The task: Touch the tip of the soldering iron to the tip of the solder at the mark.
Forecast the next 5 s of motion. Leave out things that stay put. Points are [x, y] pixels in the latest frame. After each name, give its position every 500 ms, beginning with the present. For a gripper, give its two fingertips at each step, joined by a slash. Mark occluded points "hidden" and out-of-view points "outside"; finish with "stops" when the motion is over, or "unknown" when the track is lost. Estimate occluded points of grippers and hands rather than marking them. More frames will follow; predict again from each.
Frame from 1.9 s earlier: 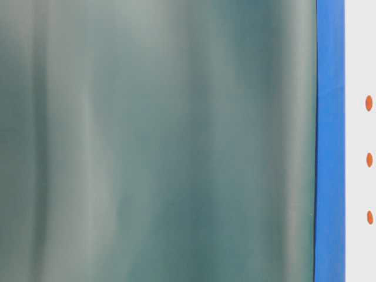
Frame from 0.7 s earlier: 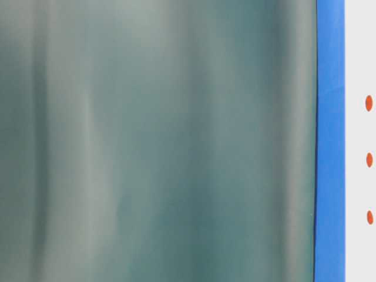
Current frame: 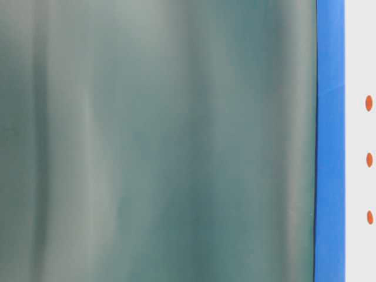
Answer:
red-handled soldering iron: hidden hidden hidden hidden [326, 45] [310, 53] [306, 60] [308, 63] [309, 62] [311, 64] [324, 88]
yellow solder wire: hidden hidden hidden hidden [357, 255] [340, 257] [335, 257] [351, 254] [366, 251] [369, 251] [369, 251]
left gripper: outside outside outside outside outside outside outside [347, 273]/[347, 278] [350, 273]/[350, 278] [354, 273]/[355, 279] [355, 273]/[356, 279]
right gripper: outside outside outside outside outside [314, 27]/[310, 21] [316, 34]/[313, 28] [319, 39]/[315, 33] [321, 38]/[317, 32] [322, 44]/[319, 37] [337, 79]/[333, 72]

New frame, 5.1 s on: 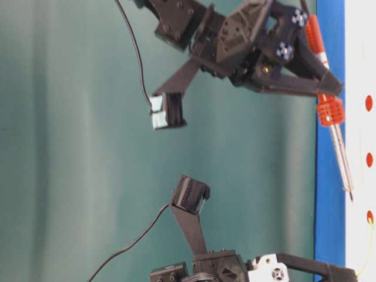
red-handled soldering iron: [328, 96] [336, 104] [344, 112] [344, 110] [344, 110] [344, 110] [344, 110] [344, 110] [344, 110] [335, 107] [306, 84]
yellow solder wire: [369, 251] [369, 251] [369, 251] [369, 251] [369, 251] [368, 251] [368, 251] [360, 255] [347, 263] [337, 266] [336, 264]
right gripper: [342, 90]/[338, 83] [350, 97]/[346, 91] [357, 105]/[354, 99] [358, 102]/[355, 96] [358, 102]/[355, 96] [358, 102]/[355, 96] [358, 102]/[355, 96] [358, 102]/[355, 96] [358, 102]/[355, 96] [349, 100]/[346, 94] [319, 71]/[315, 65]

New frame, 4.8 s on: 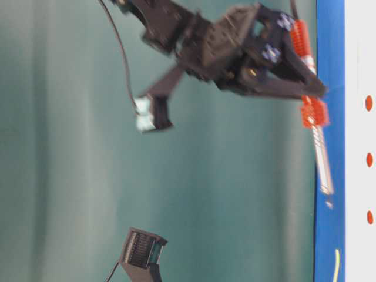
red-handled soldering iron: [313, 98] [296, 64] [298, 63] [304, 61] [318, 61] [340, 62] [347, 63] stops
yellow solder wire: [337, 266] [334, 262] [333, 230] [340, 226] [345, 224] stops
left gripper: outside outside [336, 221]/[337, 227] [348, 214]/[349, 221] [356, 210]/[357, 217] stops
right gripper: [325, 92]/[322, 86] [309, 42]/[306, 36] [311, 40]/[307, 34] [316, 36]/[313, 30] [330, 33]/[326, 27] [351, 37]/[347, 30] [359, 43]/[355, 36] stops

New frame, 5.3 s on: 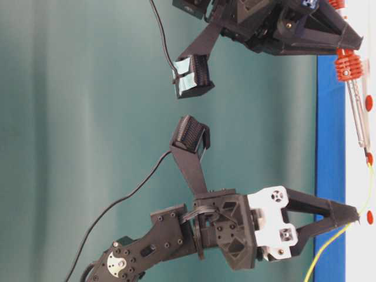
red-handled soldering iron: [348, 62] [348, 62] [348, 62] [347, 63] [340, 61] [311, 44] [296, 32] [305, 30] [313, 30] [321, 29] [338, 29]
yellow solder wire: [347, 226] [347, 225] [346, 224] [328, 235] [312, 243] [308, 234] [308, 218] [314, 199] [317, 199] stops
left gripper: [358, 211]/[358, 218] [357, 211]/[358, 217] [357, 210]/[357, 216] [328, 237]/[329, 243] [304, 256]/[305, 263] [304, 238]/[305, 244] [320, 201]/[320, 207] [349, 155]/[350, 162] [356, 152]/[358, 158] [357, 149]/[359, 156] [358, 150]/[360, 156]

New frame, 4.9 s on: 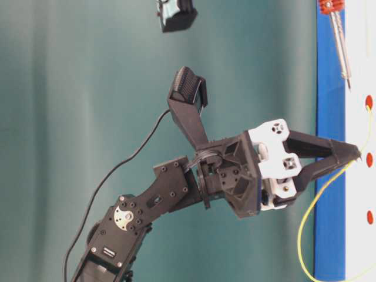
red-handled soldering iron: [336, 28] [349, 35] [350, 35] [351, 34] [351, 34] [351, 34] [351, 34] [351, 34] [345, 34] [312, 34] [271, 32]
yellow solder wire: [316, 197] [316, 197] [316, 197] [316, 197] [316, 197] [316, 198] [316, 198] [313, 201] [299, 213] [308, 221] [310, 225]
left gripper: [358, 150]/[360, 156] [358, 150]/[360, 156] [359, 150]/[360, 156] [359, 150]/[360, 156] [359, 150]/[360, 157] [359, 151]/[360, 157] [359, 152]/[361, 158] [349, 160]/[350, 166] [306, 199]/[307, 206] [310, 214]/[311, 221] [308, 224]/[310, 231]

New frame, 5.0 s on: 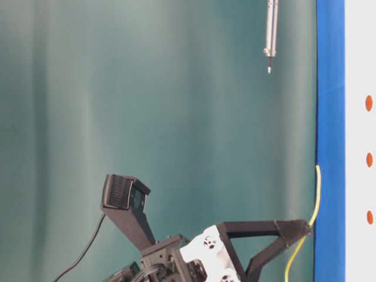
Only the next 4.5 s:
red-handled soldering iron: [271, 32] [253, 25] hidden hidden hidden hidden hidden hidden hidden hidden

